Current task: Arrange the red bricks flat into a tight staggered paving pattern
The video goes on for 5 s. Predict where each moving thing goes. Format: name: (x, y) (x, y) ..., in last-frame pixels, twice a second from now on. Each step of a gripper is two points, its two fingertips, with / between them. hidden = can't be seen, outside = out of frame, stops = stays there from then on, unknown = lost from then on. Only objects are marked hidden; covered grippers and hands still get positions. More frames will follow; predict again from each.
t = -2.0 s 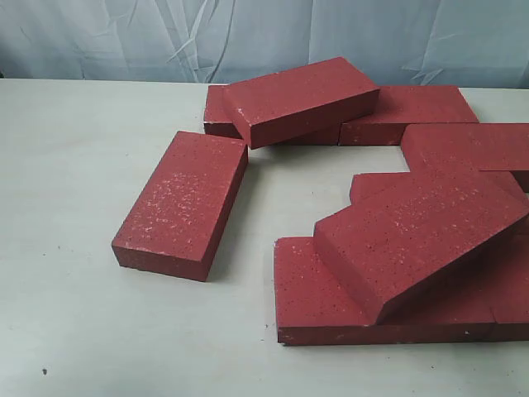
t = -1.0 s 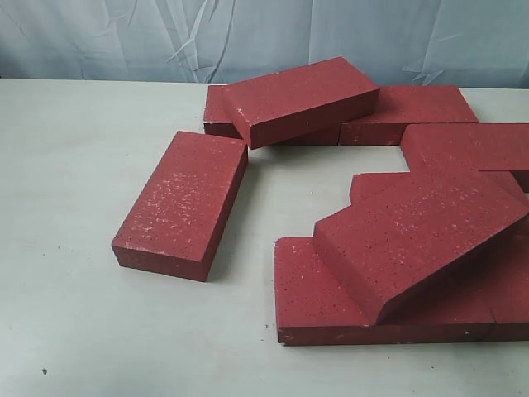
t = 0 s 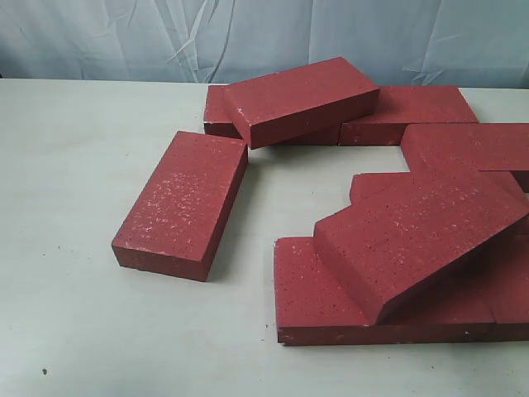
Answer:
robot's right gripper: outside outside outside outside outside outside outside outside (504, 133)/(504, 133) (485, 167)/(485, 167) outside

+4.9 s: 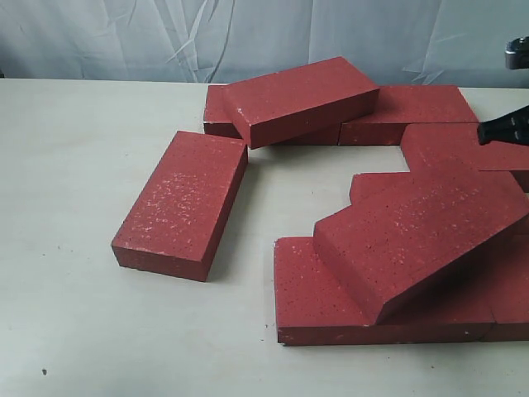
red brick: (420, 240) (420, 240) (418, 240) (381, 233) (354, 231) stops
red brick: (182, 205) (182, 205) (182, 205) (182, 205) (182, 205) (182, 205) (182, 205) (180, 206) (172, 208) (144, 204) (139, 197)
robot's right gripper: outside outside (522, 199)/(522, 199) (486, 209)/(486, 209) (437, 197)/(437, 197) (379, 139)/(379, 139) (247, 149)/(247, 149) (201, 201)/(201, 201) (228, 223)/(228, 223) (129, 249)/(129, 249) (163, 226)/(163, 226)

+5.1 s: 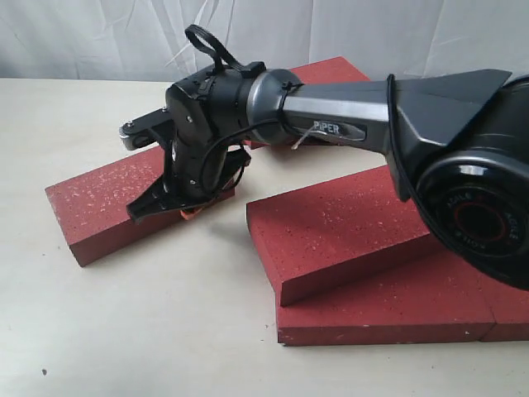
red brick: (354, 231) (354, 231) (354, 231) (354, 231) (354, 231) (354, 231) (354, 231) (354, 231) (354, 231) (349, 231) (323, 230)
red brick: (138, 196) (118, 180) (105, 169) stops
robot's right gripper: (180, 218)/(180, 218) (151, 205)/(151, 205) (135, 187)/(135, 187) (128, 169)/(128, 169) (157, 199)/(157, 199) (186, 202)/(186, 202) (282, 171)/(282, 171) (422, 159)/(422, 159) (470, 166)/(470, 166) (470, 194)/(470, 194) (457, 207)/(457, 207)

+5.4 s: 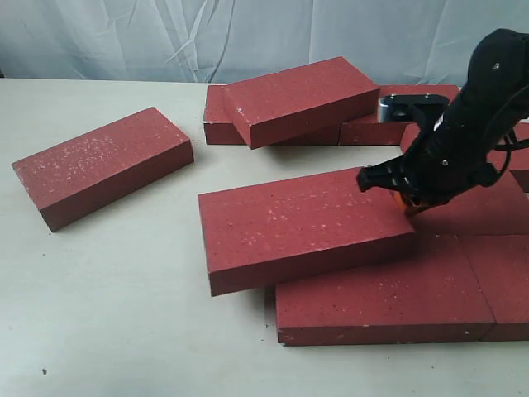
red brick: (303, 229) (209, 228) (186, 230) (185, 225) (185, 219) (184, 213) stops
robot's right gripper: (395, 217)/(395, 217) (302, 221)/(302, 221) (277, 208)/(277, 208) (210, 247)/(210, 247) (176, 285)/(176, 285) (171, 272)/(171, 272) (206, 276)/(206, 276) (217, 268)/(217, 268) (352, 189)/(352, 189) (434, 191)/(434, 191) (423, 158)/(423, 158)

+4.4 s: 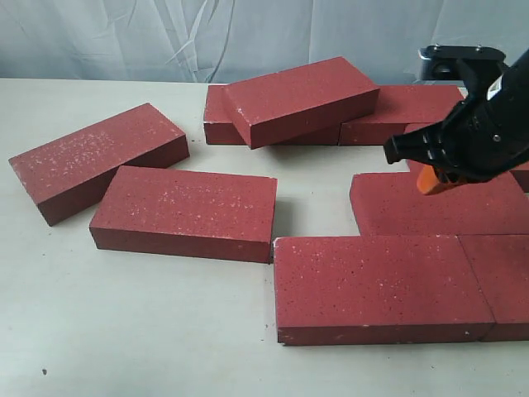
robot's left gripper: outside outside outside outside outside outside outside outside (46, 272)/(46, 272) (126, 263)/(127, 263) (168, 262)/(168, 262)
robot's right gripper: (421, 189)/(421, 189) (430, 173)/(430, 173) (411, 159)/(411, 159) (409, 155)/(409, 155) stops

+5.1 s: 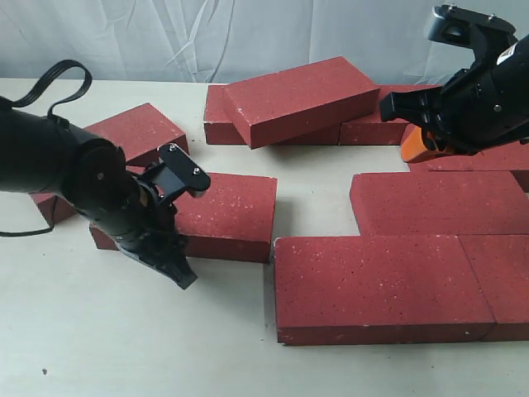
red brick: (184, 213) (194, 194) (191, 181) (184, 175) (184, 175) (184, 175) (184, 175) (184, 175) (229, 170) (250, 166) (267, 163)
red brick: (100, 163) (95, 156) (90, 150) (86, 143) stops
robot's left gripper: (174, 257)/(174, 258) (193, 240)/(193, 240) (188, 224)/(188, 224) (172, 214)/(172, 214) (125, 144)/(125, 144) (38, 149)/(39, 149) (69, 181)/(69, 181) (82, 184)/(82, 183) (154, 190)/(154, 190) (172, 168)/(172, 168) (191, 167)/(192, 167)

